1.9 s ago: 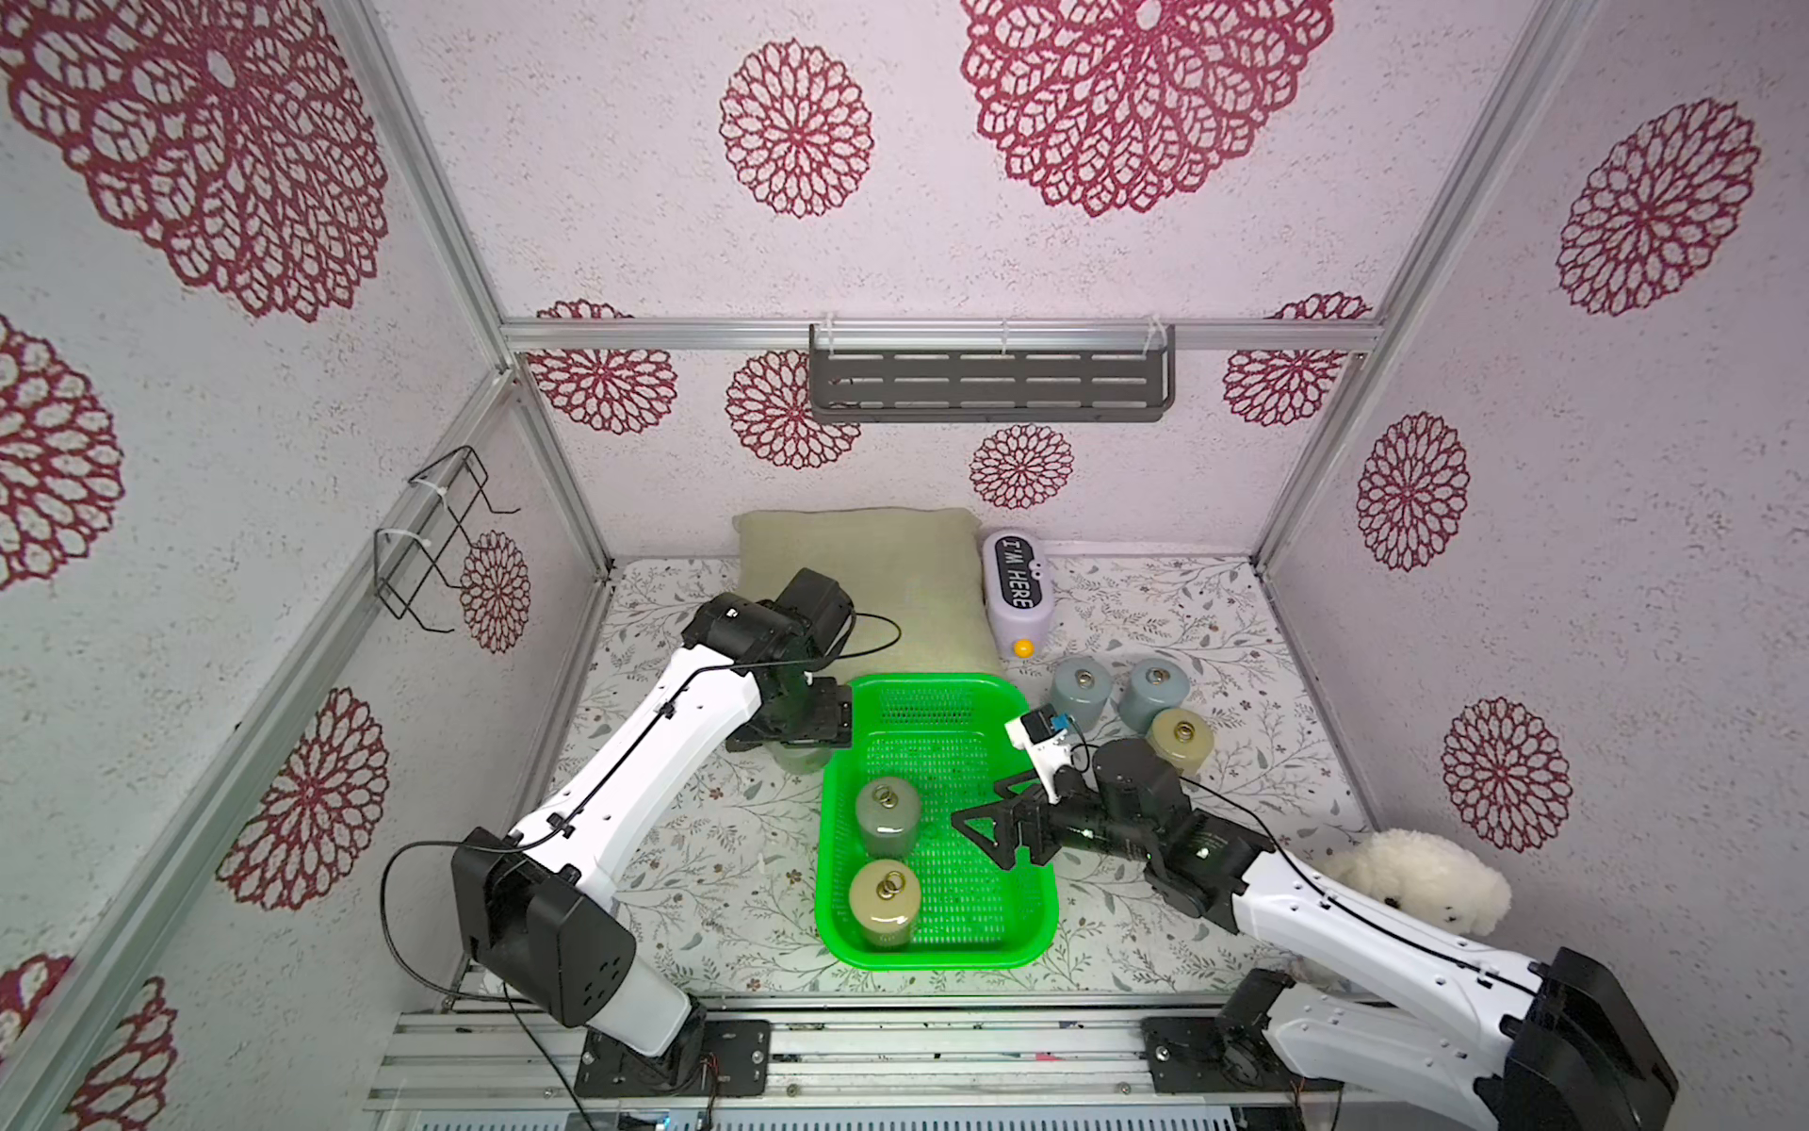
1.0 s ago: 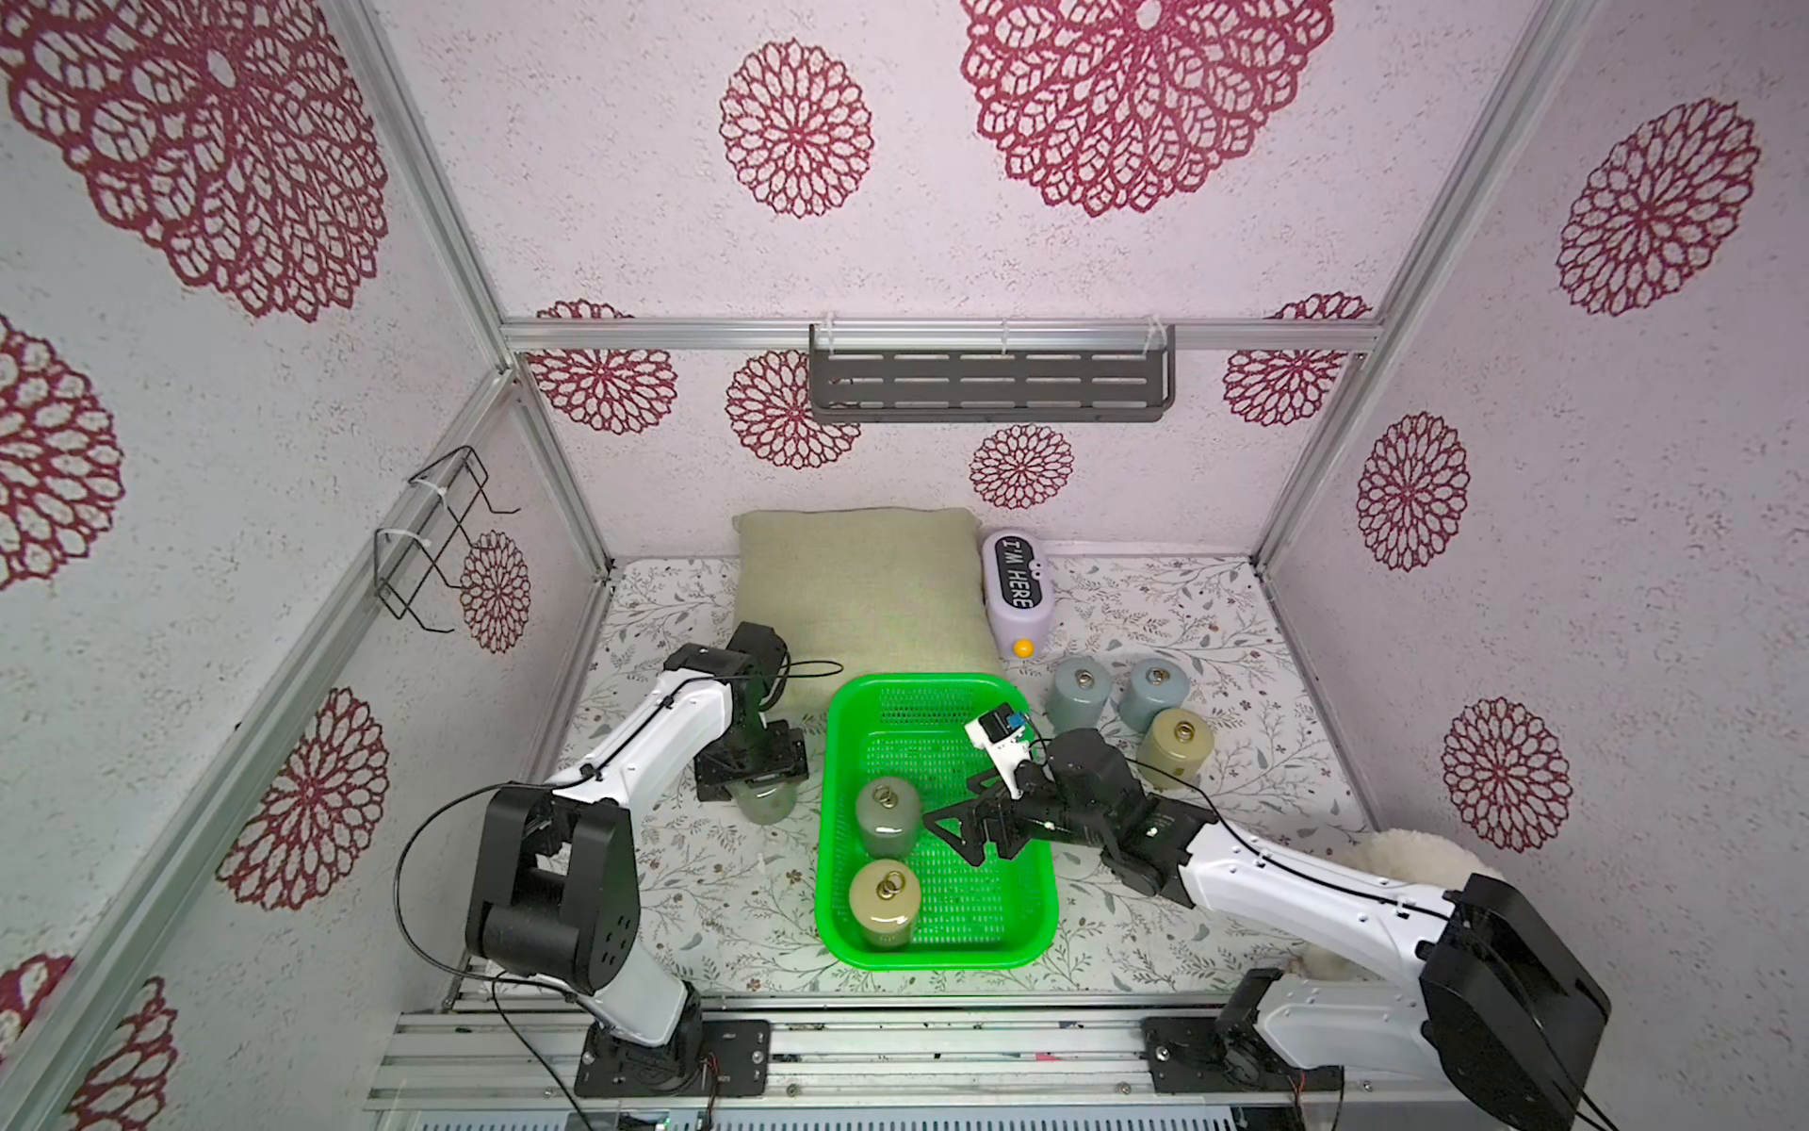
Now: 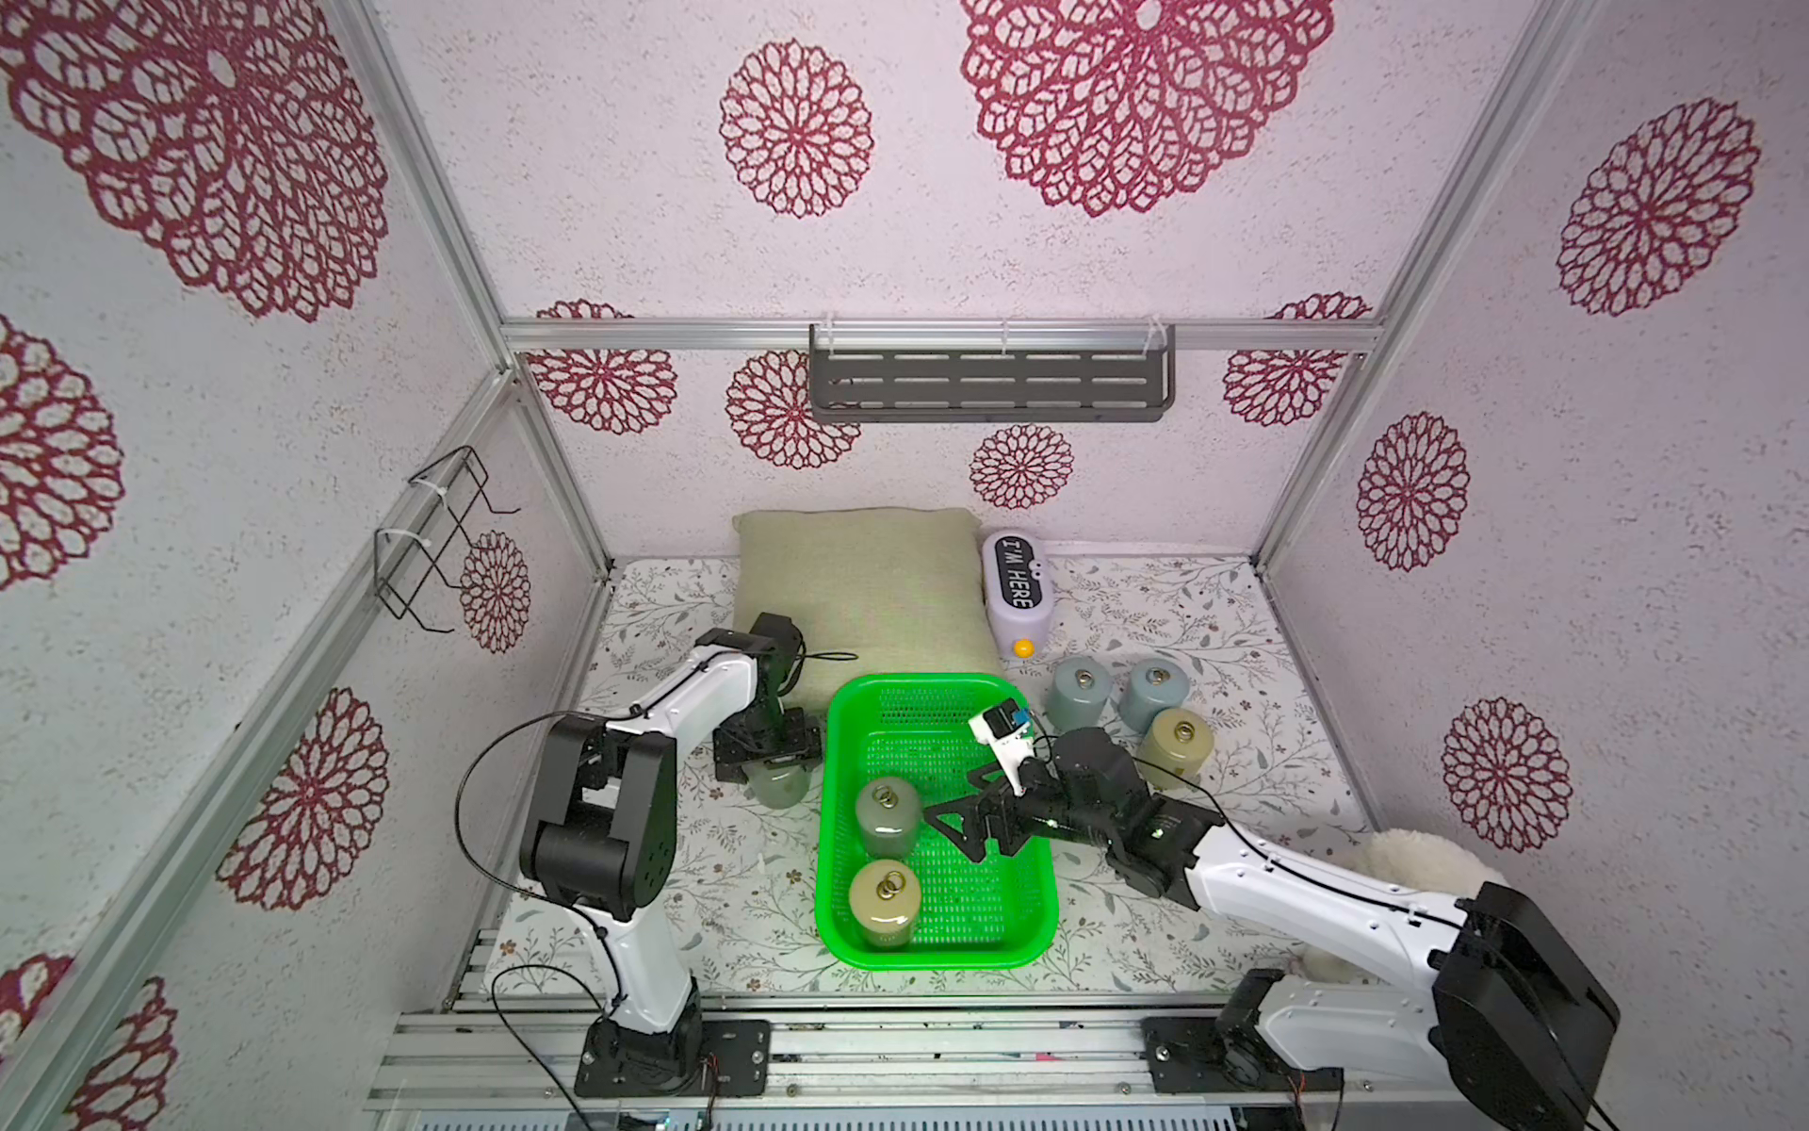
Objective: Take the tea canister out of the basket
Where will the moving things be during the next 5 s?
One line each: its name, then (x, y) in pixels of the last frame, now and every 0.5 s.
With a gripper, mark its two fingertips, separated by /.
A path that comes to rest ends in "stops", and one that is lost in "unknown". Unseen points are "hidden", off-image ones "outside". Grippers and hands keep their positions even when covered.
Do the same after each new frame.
robot's left gripper: (744, 780)/(808, 768) (736, 769)/(806, 755) (732, 750)/(810, 736) (788, 766)/(867, 763) (804, 783)/(882, 785) (830, 799)/(905, 808) (851, 801)/(925, 811) (850, 811)/(922, 822) (853, 820)/(924, 831) (849, 824)/(912, 834) (853, 778)/(919, 788)
robot's right gripper: (925, 815)/(968, 779) (928, 810)/(972, 774) (937, 803)/(983, 767) (959, 794)/(1008, 762) stops

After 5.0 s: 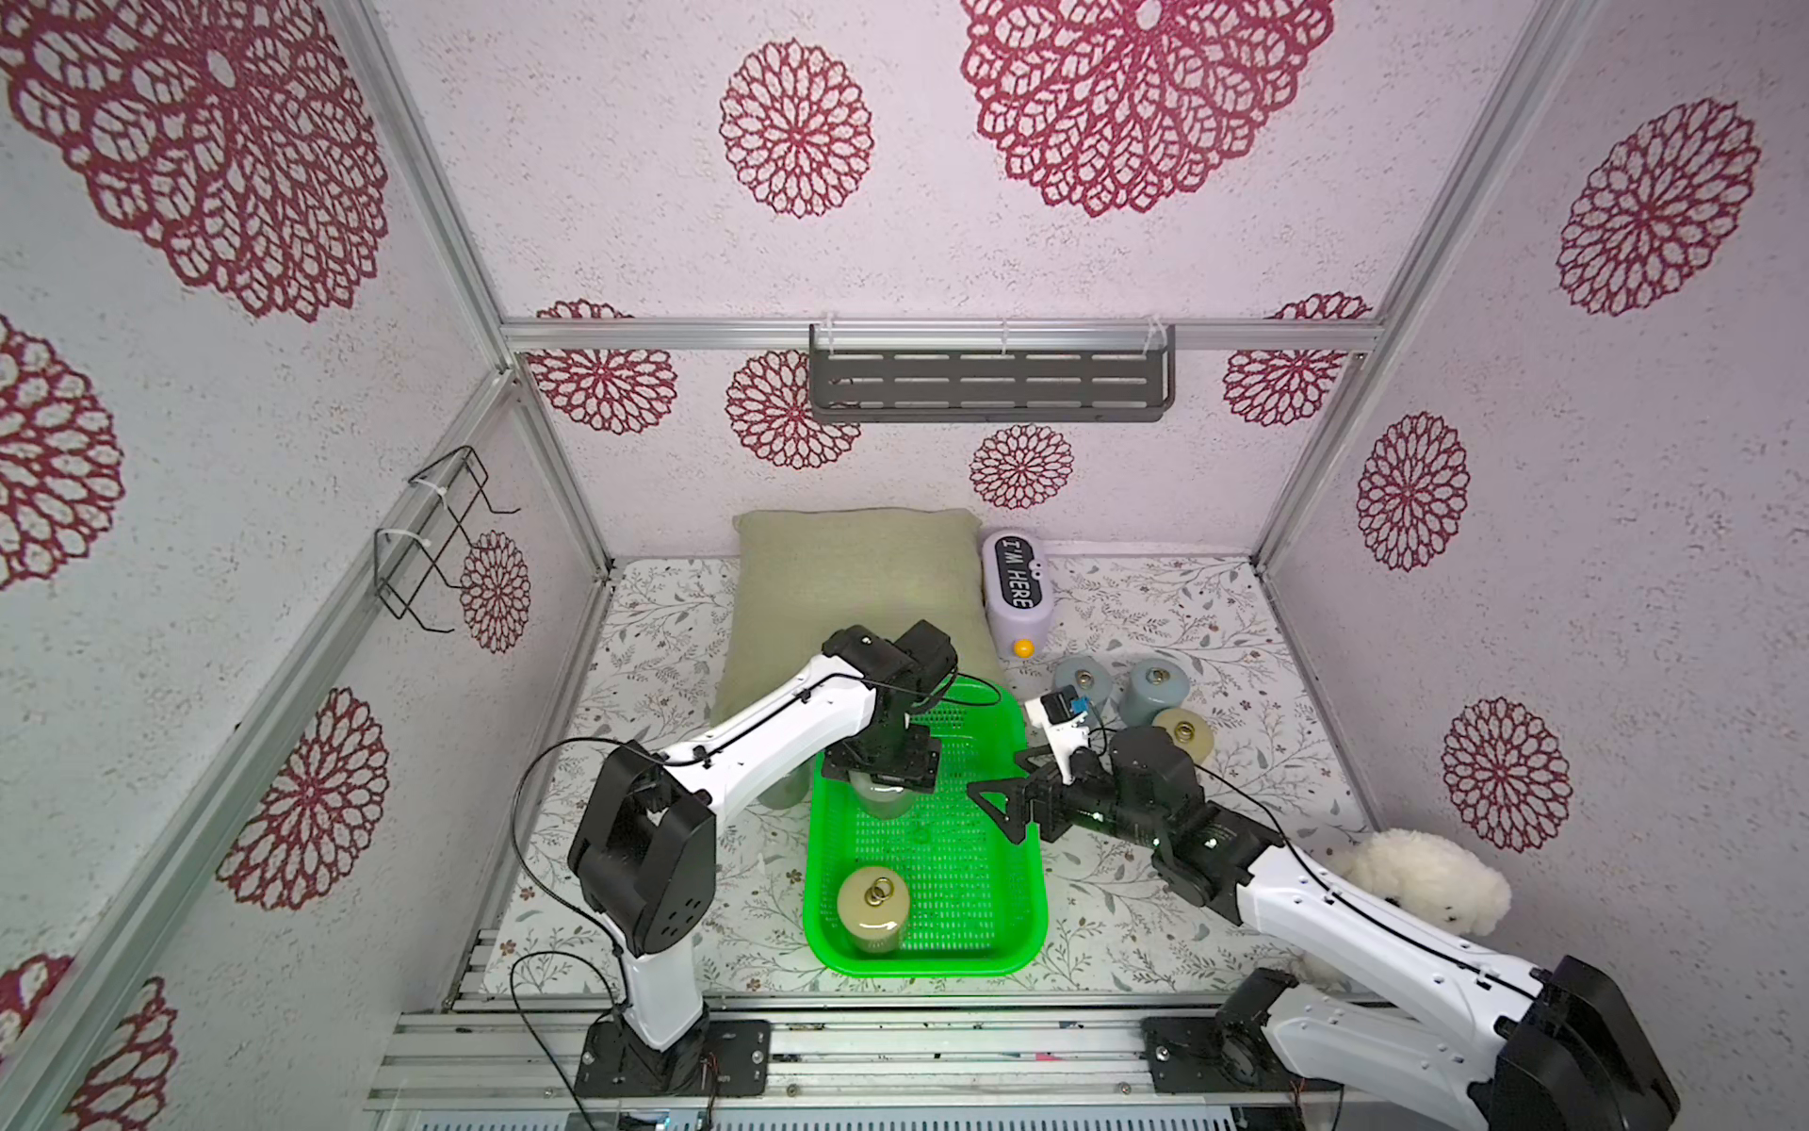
grey-green tea canister: (885, 780) (842, 745) (752, 733) (693, 748) (692, 755) (698, 760) (698, 761) (698, 758) (698, 755) (698, 755) hidden
robot's left gripper: (853, 778)/(919, 788) (808, 742)/(877, 748) (722, 743)/(794, 738) (660, 764)/(728, 742) (663, 772)/(724, 742) (667, 783)/(726, 755) (669, 779)/(725, 751) (671, 777)/(728, 747) (659, 767)/(723, 733) (665, 757)/(739, 727) (746, 817)/(826, 808)
robot's right gripper: (970, 788)/(1015, 758) (965, 798)/(1006, 765) (957, 805)/(996, 771) (947, 816)/(983, 778) (947, 817)/(982, 779) (947, 815)/(982, 777) (946, 817)/(981, 778) (943, 818)/(978, 781) (942, 817)/(977, 780) (944, 815)/(980, 777) (976, 833)/(1016, 798)

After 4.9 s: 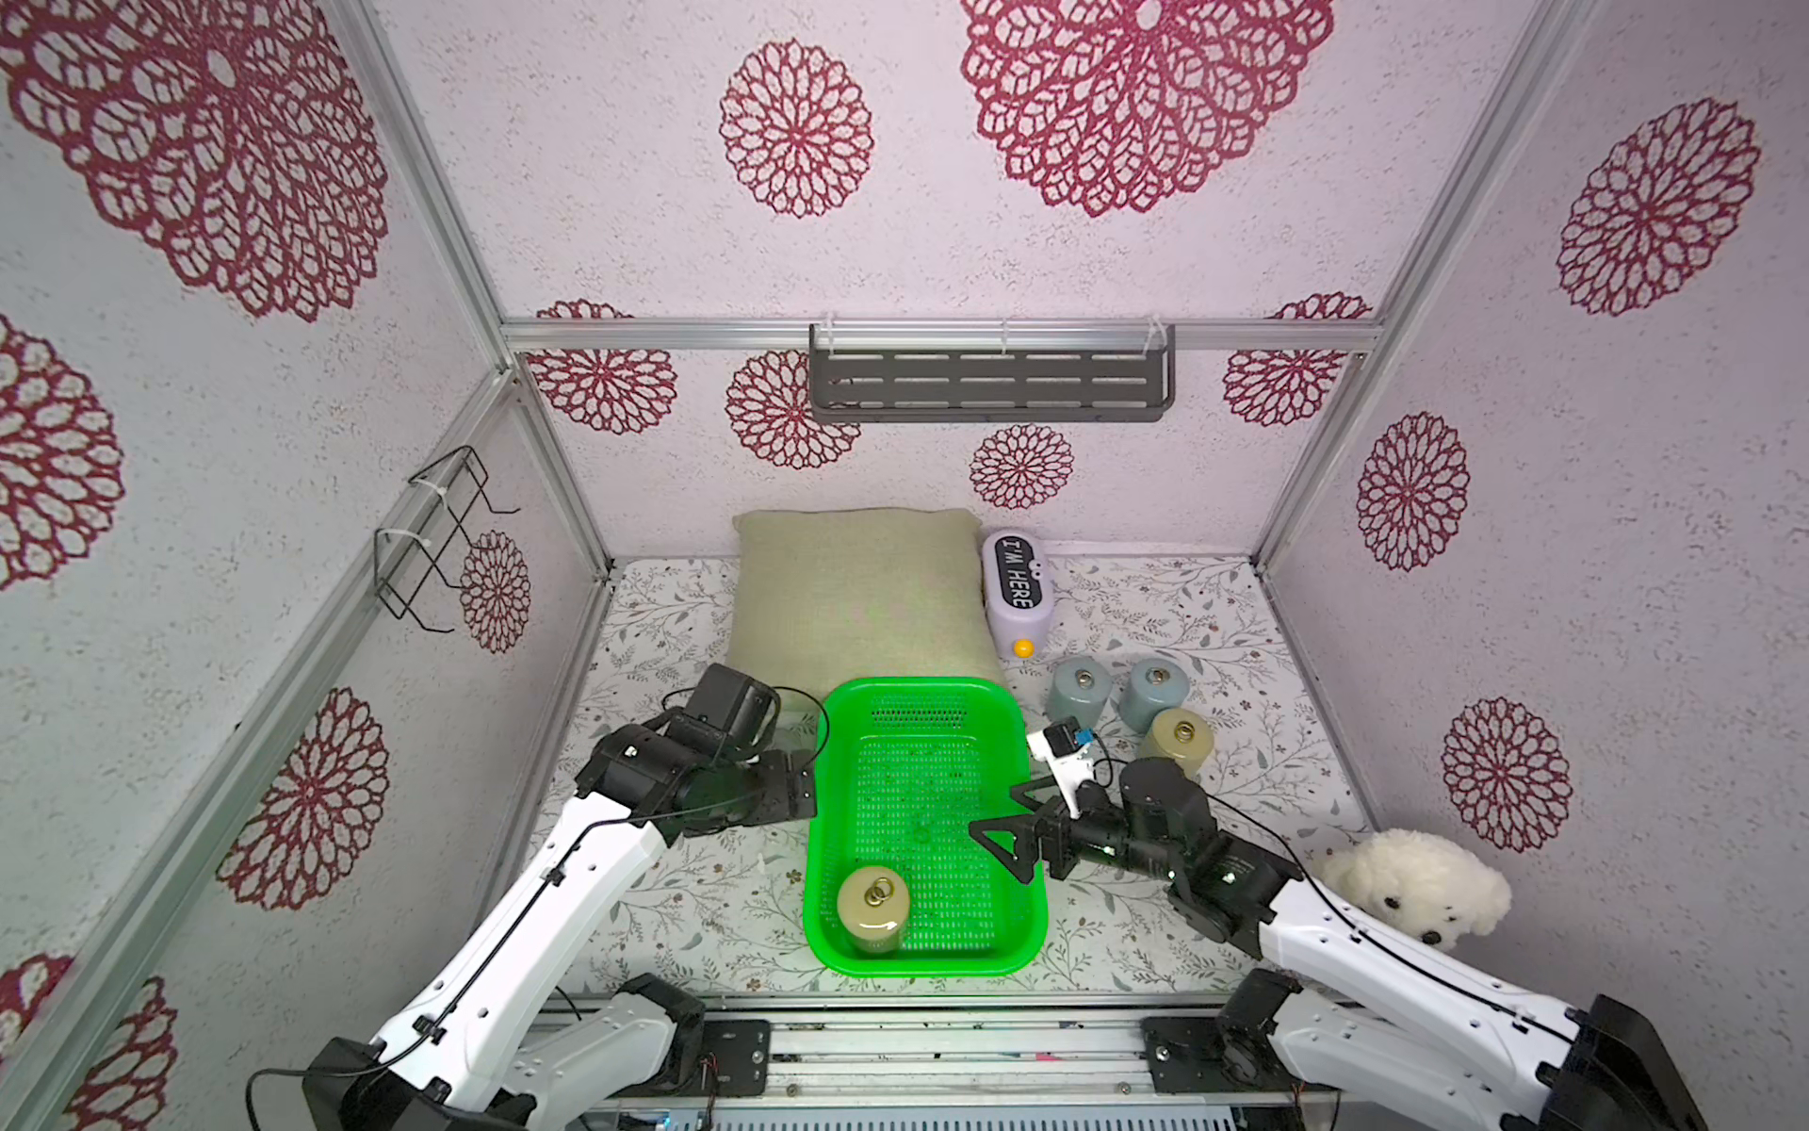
beige tea canister: (873, 908) (873, 908) (873, 908) (873, 908) (873, 908) hidden hidden hidden (764, 841) stops
robot's left gripper: (734, 806)/(814, 792) (806, 876)/(888, 894) (827, 898)/(907, 924) (837, 912)/(914, 939) (842, 914)/(907, 939) (838, 868)/(907, 891) (757, 805)/(833, 810) (716, 844)/(790, 842) (729, 855)/(798, 846) stops
robot's right gripper: (970, 830)/(1009, 794) (996, 843)/(1039, 810) (1000, 851)/(1043, 819) (999, 851)/(1043, 820) (1000, 855)/(1043, 825) (996, 855)/(1038, 824) (987, 852)/(1027, 820) (974, 841)/(1013, 808) (966, 846)/(1005, 813) stops

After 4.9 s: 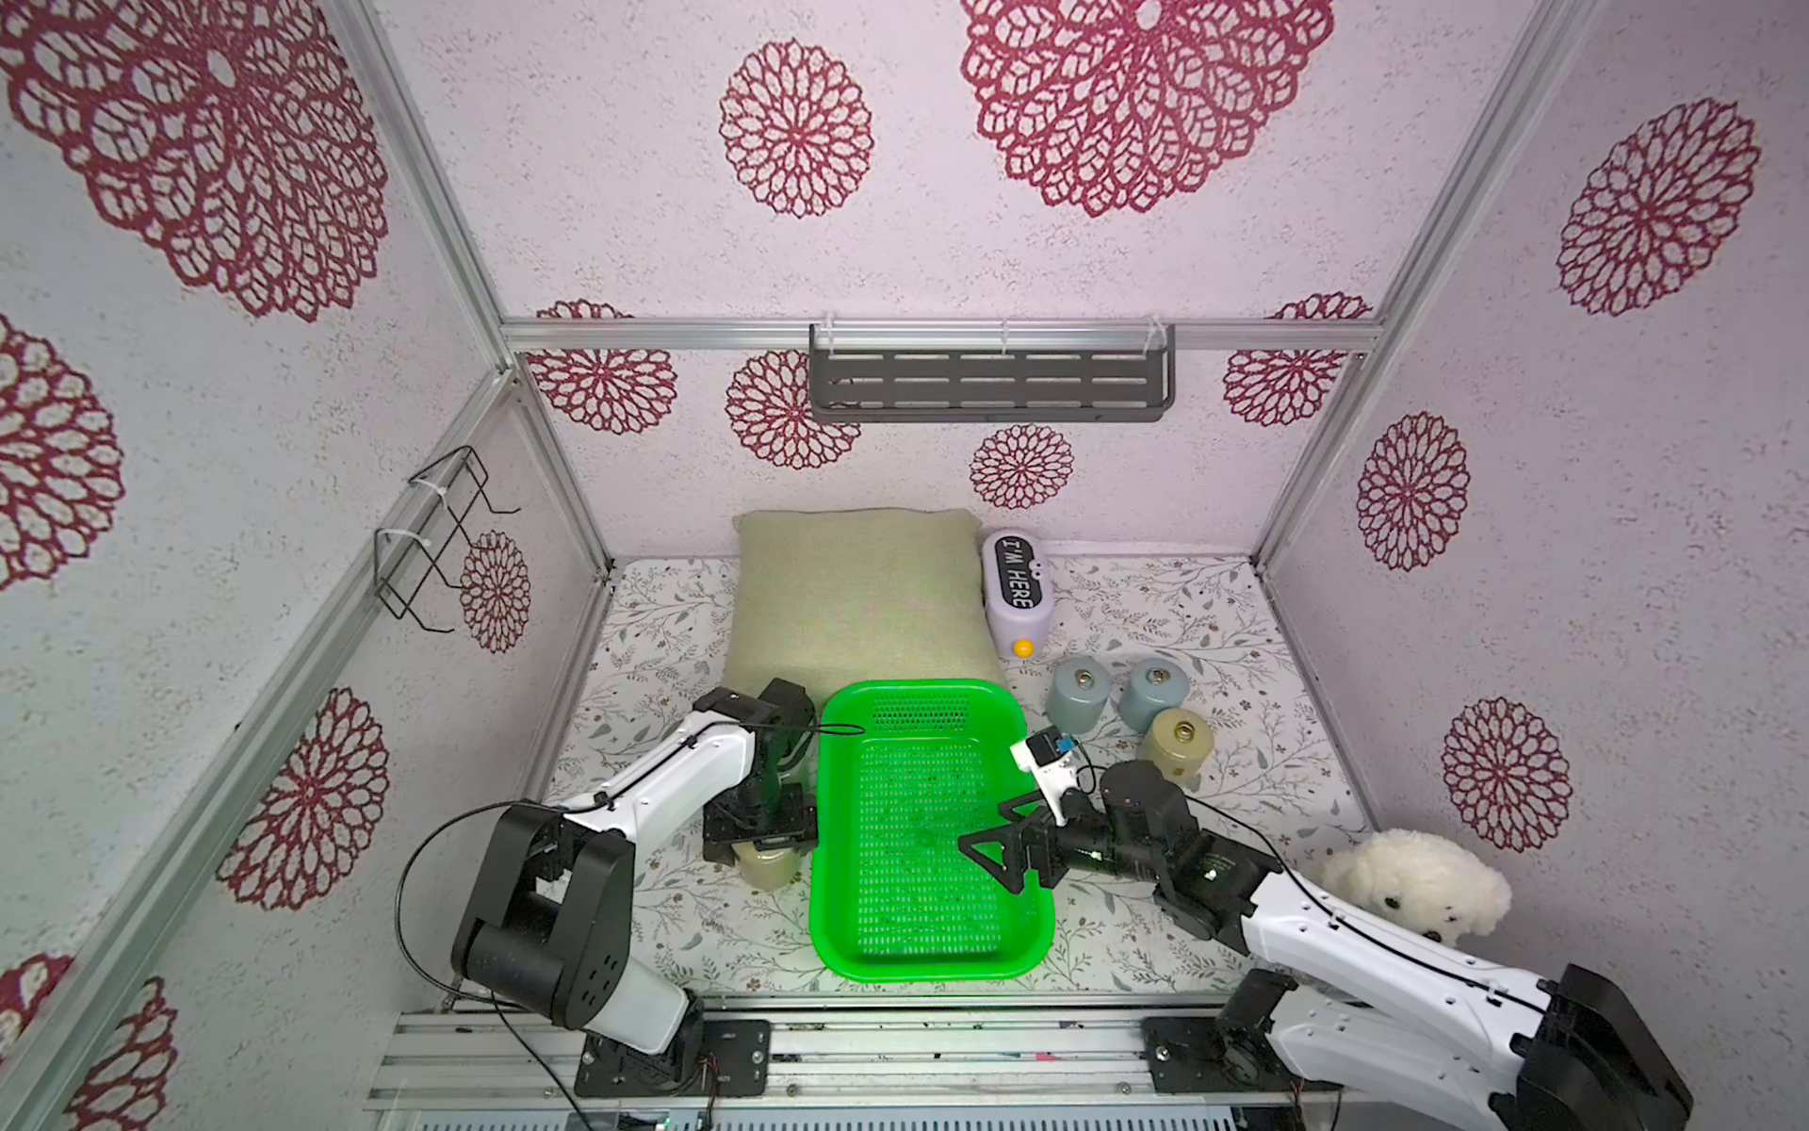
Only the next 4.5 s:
robot's left gripper: (735, 863)/(802, 853) (733, 864)/(805, 853) (722, 857)/(801, 844) (712, 783)/(793, 765) (686, 696)/(763, 674) (606, 701)/(678, 671) (591, 696)/(658, 660) (608, 689)/(675, 659) (614, 709)/(683, 687) (619, 707)/(688, 688)
robot's right gripper: (959, 844)/(998, 811) (959, 845)/(997, 811) (958, 841)/(997, 807) (991, 776)/(1048, 750) (1109, 704)/(1189, 707) (1181, 713)/(1260, 732) stops

